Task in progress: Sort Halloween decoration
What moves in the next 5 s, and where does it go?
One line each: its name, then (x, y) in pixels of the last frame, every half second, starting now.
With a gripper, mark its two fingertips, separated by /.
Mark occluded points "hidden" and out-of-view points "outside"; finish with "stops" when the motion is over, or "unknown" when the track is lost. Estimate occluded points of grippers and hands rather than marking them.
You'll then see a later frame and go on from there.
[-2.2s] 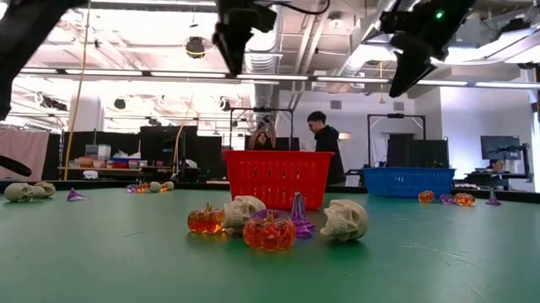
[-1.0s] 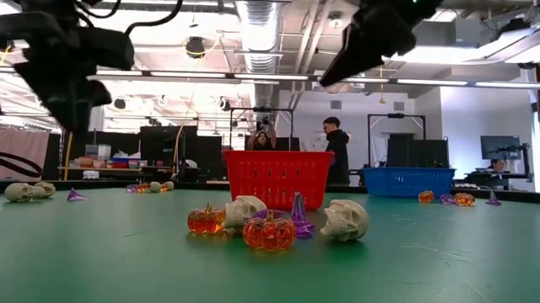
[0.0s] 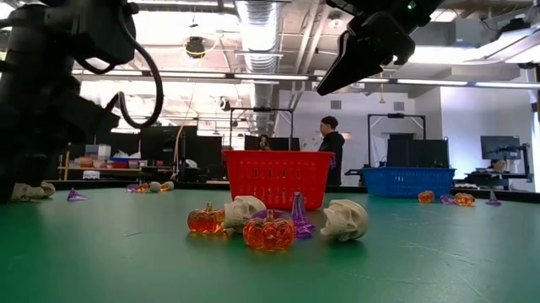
ivory toy skull: (19, 192) (26, 191) (123, 145) (234, 105) (267, 123) hidden hidden hidden hidden hidden hidden
robot's left gripper: (18, 202)/outside (26, 199)/(16, 201) (105, 168)/(97, 167) (246, 118)/(243, 116) (269, 138)/(265, 136) (241, 126)/(234, 126) (222, 39)/(218, 36) (206, 41)/(201, 38) (206, 43)/(201, 40) (204, 49)/(199, 46) (204, 53)/(198, 50)
robot's right gripper: (319, 94)/(319, 92) (319, 95)/(318, 93) (323, 98)/(321, 96) (328, 103)/(326, 101) (335, 109)/(332, 106) (374, 118)/(373, 116) (425, 143)/(425, 143) (415, 163)/(421, 162) (426, 188)/(431, 184) (424, 190)/(431, 187) (432, 209)/(438, 206)

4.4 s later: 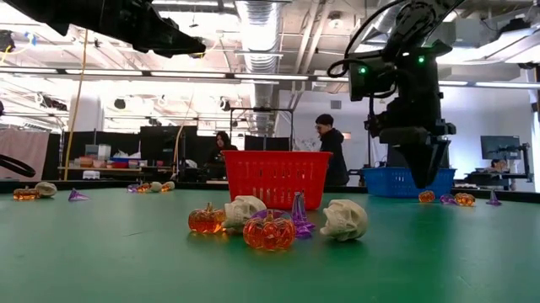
orange translucent pumpkin: (426, 197) (426, 197) (364, 163) (209, 78) (84, 10) hidden hidden hidden hidden hidden hidden
robot's left gripper: (205, 48)/(199, 45) (204, 50)/(198, 47) (186, 35)/(179, 30) (180, 18)/(169, 11) (186, 16)/(180, 8) (180, 13)/(175, 6) (181, 21)/(178, 15) (178, 24)/(173, 17) (174, 22)/(166, 11) stops
robot's right gripper: (424, 189)/(431, 185) (431, 209)/(439, 207) (418, 192)/(422, 192) (295, 80)/(296, 86) outside outside outside outside outside outside outside

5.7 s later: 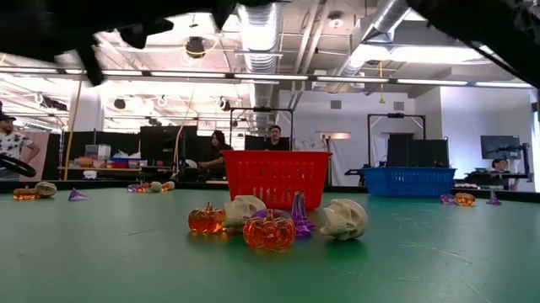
purple witch hat: (494, 199) (494, 199) (494, 199) (494, 199) (494, 199) (494, 199) (494, 199) hidden hidden hidden (402, 147)
robot's left gripper: (173, 25)/(164, 16) (173, 28)/(165, 19) (170, 40)/(161, 31) (172, 43)/(166, 36) (172, 44)/(165, 37) stops
robot's right gripper: outside (265, 34)/(263, 50) (372, 45)/(374, 47) (431, 99)/(443, 102) (457, 153)/(470, 153) (463, 186)/(475, 183) (489, 183)/(501, 177) (494, 199)/(504, 196) (500, 205)/(503, 203) (438, 155)/(440, 155) (404, 155)/(410, 154)

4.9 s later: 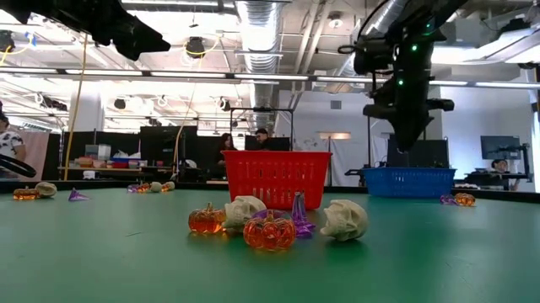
purple witch hat: (76, 195) (76, 195) (76, 195) (76, 195) (76, 195) (76, 195) (76, 195) (90, 184) (126, 155) (267, 129) (377, 143)
robot's left gripper: (170, 46)/(163, 39) (169, 47)/(162, 40) (156, 86)/(150, 76) (108, 169)/(103, 165) (89, 191)/(85, 190) (79, 193)/(72, 193) (73, 205)/(62, 208) (71, 199)/(70, 200) (104, 173)/(104, 173) (285, 107)/(285, 107) (385, 144)/(385, 144)
robot's right gripper: (404, 153)/(408, 152) (399, 155)/(412, 153) (351, 131)/(362, 131) (340, 89)/(348, 90) (340, 88)/(348, 89) (340, 88)/(348, 89) (341, 88)/(349, 89) (354, 51)/(359, 58) (378, 3)/(378, 17) outside/(380, 8) (383, 1)/(386, 11)

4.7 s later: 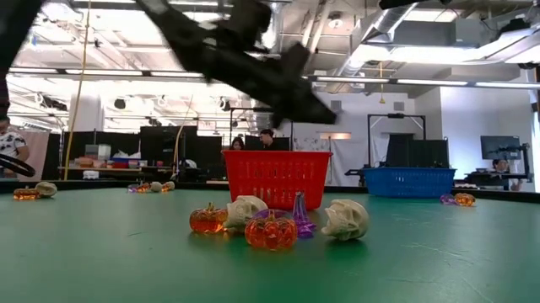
purple witch hat: (334, 119) (391, 151) hidden hidden hidden hidden hidden hidden hidden hidden hidden
orange translucent pumpkin: (207, 220) (207, 220) (207, 220) (207, 220) (207, 220) (207, 220) (206, 220) (204, 222) (205, 222) (177, 200) (81, 95)
ivory toy skull: (245, 214) (245, 214) (245, 214) (245, 214) (245, 214) (245, 214) (246, 214) (253, 214) (256, 215) (262, 215) (267, 215)
purple witch hat: (271, 223) (271, 223) (271, 223) (271, 223) (271, 223) (271, 223) (272, 223) (278, 224) (280, 224) (289, 225) (294, 226)
robot's left gripper: (340, 121)/(340, 121) (395, 155)/(395, 155) (392, 161)/(398, 161) (296, 119)/(299, 118) (230, 36)/(220, 24) (246, 81)/(213, 72) (223, 217)/(188, 224) (215, 250)/(178, 259) (205, 252)/(170, 261) (190, 243)/(174, 246) (156, 76)/(143, 70)
robot's right gripper: outside/(380, 7) (391, 4)/(393, 13) (390, 2)/(393, 12) outside/(401, 1) outside/(409, 12) outside/(400, 2) outside/(385, 9) stops

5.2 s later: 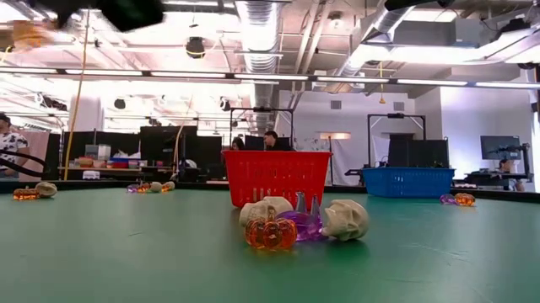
orange translucent pumpkin: (30, 35) (19, 106) (8, 177) (2, 220) (1, 220) (1, 220) (0, 142) hidden hidden hidden hidden
robot's left gripper: (36, 25)/(14, 9) outside (37, 79)/outside (24, 213)/outside (9, 239)/outside outside outside outside outside outside (52, 105)/(35, 103)
robot's right gripper: outside/(385, 8) outside/(386, 8) (379, 5)/(379, 19) (380, 3)/(380, 18) (380, 3)/(380, 18) (380, 3)/(380, 18) (380, 3)/(380, 18) (383, 1)/(382, 17) (380, 3)/(379, 18) (367, 19)/(369, 30) (366, 22)/(368, 33)

